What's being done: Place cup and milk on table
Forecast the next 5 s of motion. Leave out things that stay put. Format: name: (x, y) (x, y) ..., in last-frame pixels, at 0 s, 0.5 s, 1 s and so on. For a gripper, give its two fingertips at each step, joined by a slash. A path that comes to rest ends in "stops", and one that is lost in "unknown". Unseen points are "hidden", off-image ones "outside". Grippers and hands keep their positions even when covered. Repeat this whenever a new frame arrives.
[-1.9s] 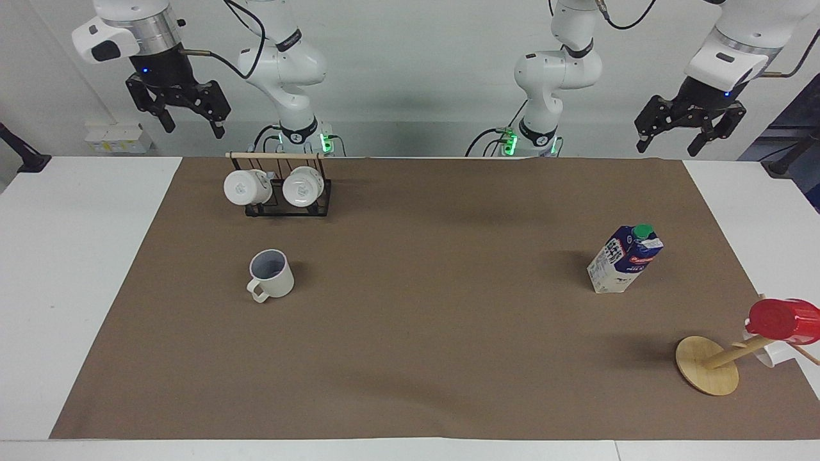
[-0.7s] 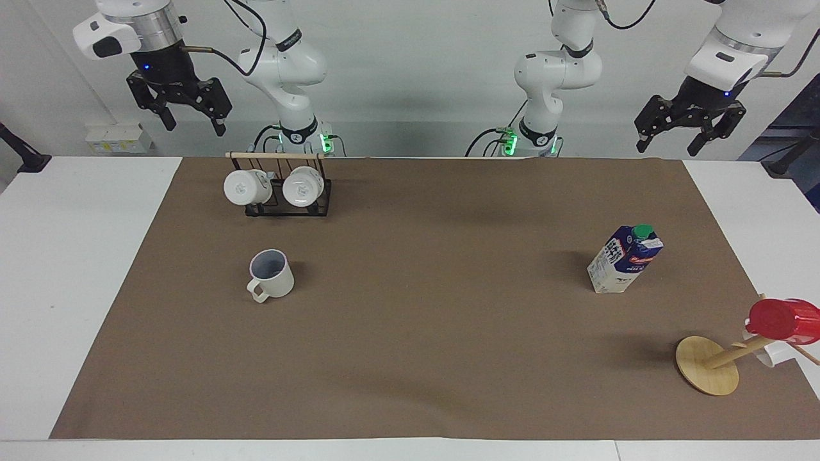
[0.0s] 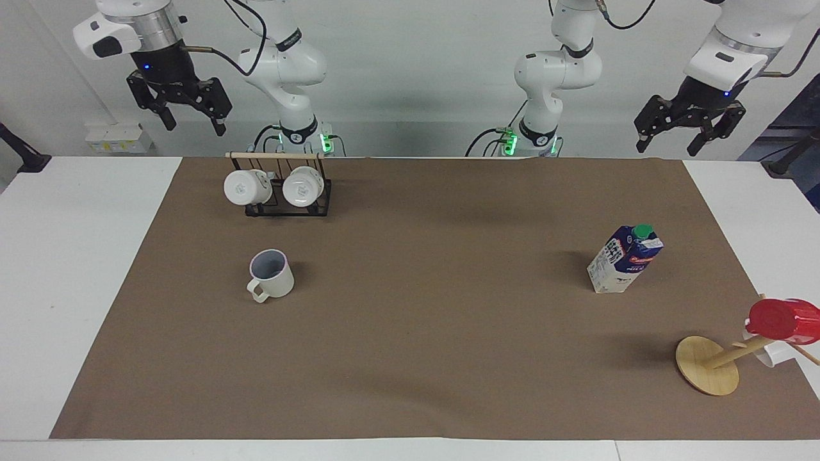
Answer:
white mug with dark interior: (270, 274) (270, 274) (270, 274) (270, 274) (270, 274) (270, 274) (270, 274) (269, 274) (277, 257) (340, 237) (390, 224)
robot's left gripper: (643, 149)/(691, 152) (643, 149)/(691, 152) (644, 149)/(692, 152) (634, 173)/(680, 176) (639, 214)/(680, 214) (629, 226)/(669, 226) stops
robot's right gripper: (173, 127)/(220, 132) (175, 138)/(221, 144) (198, 183)/(243, 187) (243, 241)/(285, 244) (261, 259)/(299, 261) (267, 263)/(303, 264) (274, 265)/(299, 266) (285, 268)/(287, 268) (297, 248)/(299, 248) (361, 226)/(363, 226) (401, 214)/(403, 213)

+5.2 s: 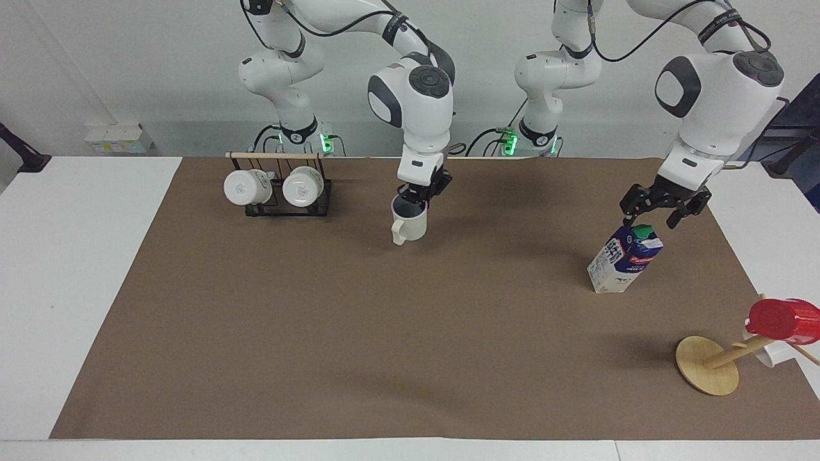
white mug with dark interior: (409, 219) (436, 228) (427, 230) stops
blue and white milk carton: (624, 259) (624, 259) (624, 259) (624, 259) (625, 259) (600, 259) (539, 254) (493, 244) (475, 235) (469, 230) (469, 230)
robot's left gripper: (629, 226)/(670, 226) (628, 232)/(669, 232) (625, 246)/(664, 245) (632, 251)/(653, 251) (635, 252)/(651, 251) (616, 251)/(633, 251) (539, 245)/(555, 245) (489, 234)/(505, 234) (476, 225)/(490, 225) (465, 221)/(485, 222) (475, 205)/(514, 207)
robot's right gripper: (423, 209)/(424, 208) (448, 217)/(449, 216) (438, 220)/(439, 219) (436, 220)/(437, 219) (429, 224)/(444, 214) (406, 203)/(438, 188) (350, 183)/(390, 172) (273, 168)/(319, 164) (216, 143)/(264, 146) (179, 130)/(225, 136) (174, 135)/(221, 140)

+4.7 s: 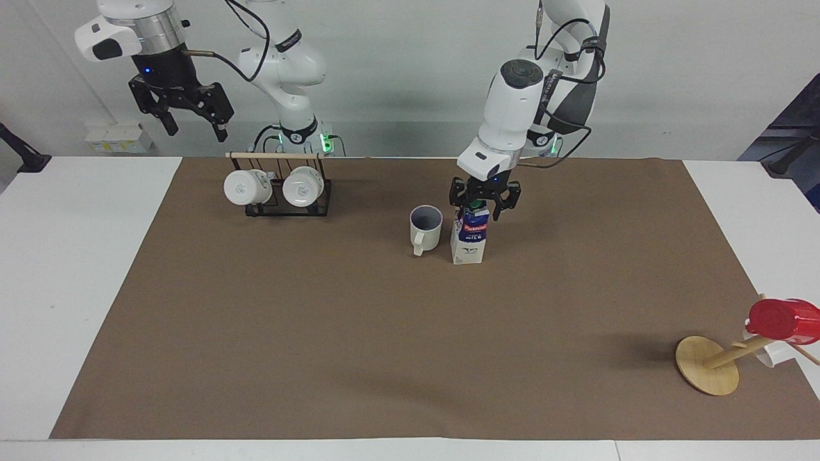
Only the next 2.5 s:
robot's left gripper: (461, 218)/(493, 219) (507, 194)/(547, 196) (605, 159)/(652, 163) (635, 152)/(685, 157) (627, 150)/(677, 155) (631, 150)/(679, 153)

